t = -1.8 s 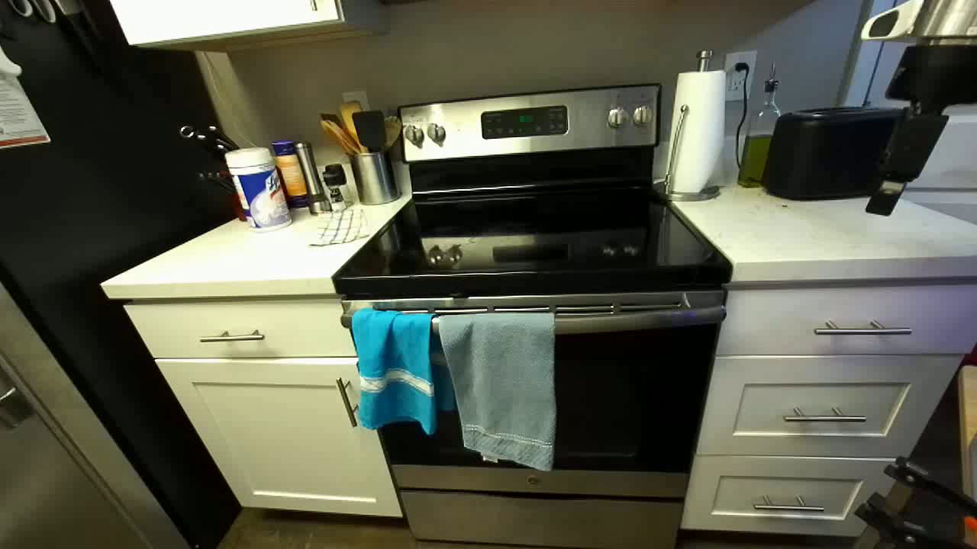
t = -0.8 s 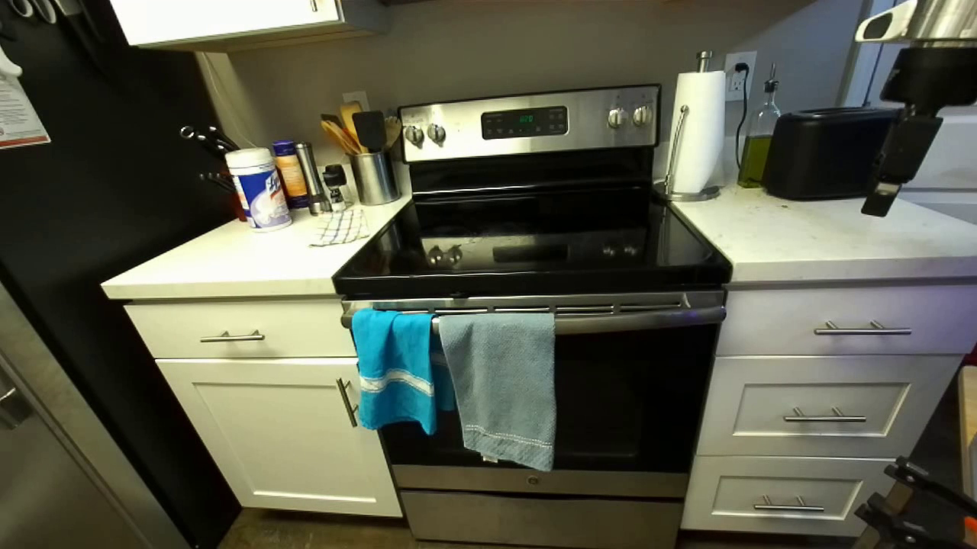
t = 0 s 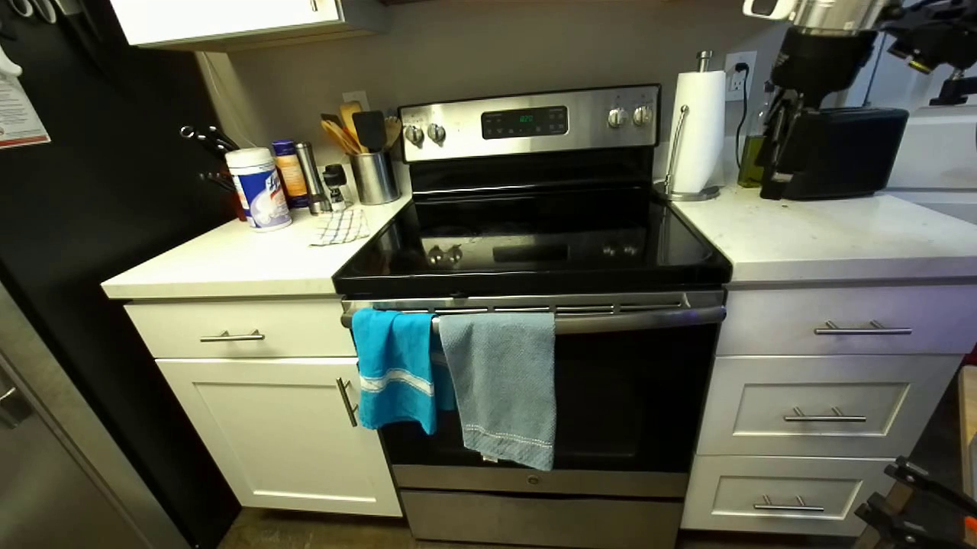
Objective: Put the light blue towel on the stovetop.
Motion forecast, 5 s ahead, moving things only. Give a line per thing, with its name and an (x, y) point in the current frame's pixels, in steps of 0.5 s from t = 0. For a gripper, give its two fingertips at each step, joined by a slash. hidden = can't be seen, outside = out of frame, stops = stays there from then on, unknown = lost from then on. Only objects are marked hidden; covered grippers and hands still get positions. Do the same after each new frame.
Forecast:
gripper: (765, 166)/(770, 197) (667, 184)/(673, 219) (617, 206)/(625, 242) (616, 205)/(625, 242) (614, 214)/(622, 250) (580, 234)/(587, 270) (545, 256)/(551, 292) (530, 279)/(537, 314) (518, 287)/(523, 322) (510, 299)/(514, 334) (507, 307)/(509, 329)

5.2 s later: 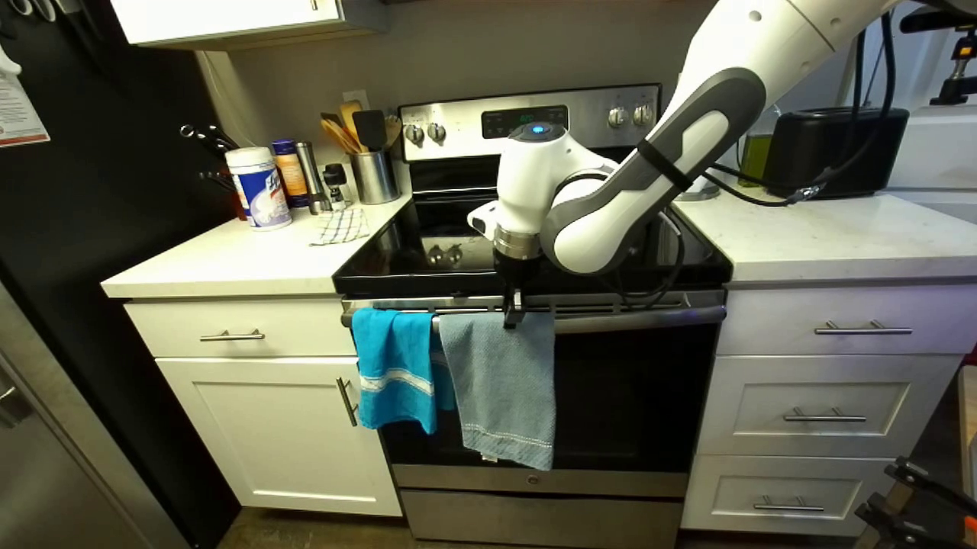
light blue towel: (502, 386) (501, 381) (501, 375) (501, 329) (501, 282) (515, 234) (546, 225) (568, 225) (578, 220) (580, 204) (579, 224)
gripper: (507, 311)/(509, 327) (502, 316)/(502, 320) (502, 306)/(502, 309) (512, 240)/(512, 243) (514, 201)/(514, 204) (529, 134)/(529, 136) (565, 125)/(564, 127) (589, 145)/(588, 147) (592, 149)/(591, 152) (592, 143)/(591, 145) (589, 141)/(584, 151)

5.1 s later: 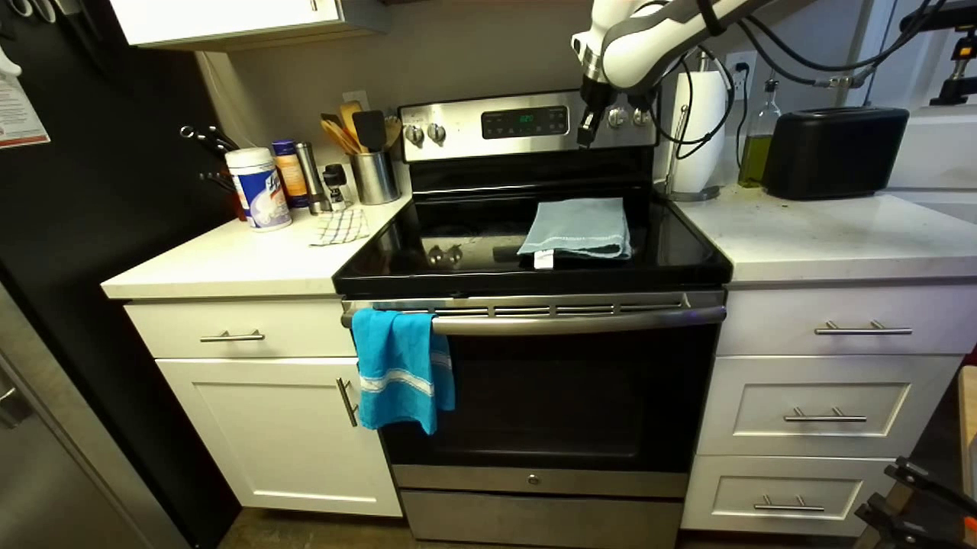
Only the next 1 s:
gripper: (589, 140)/(583, 152) (574, 137)/(562, 159) (553, 134)/(541, 156)

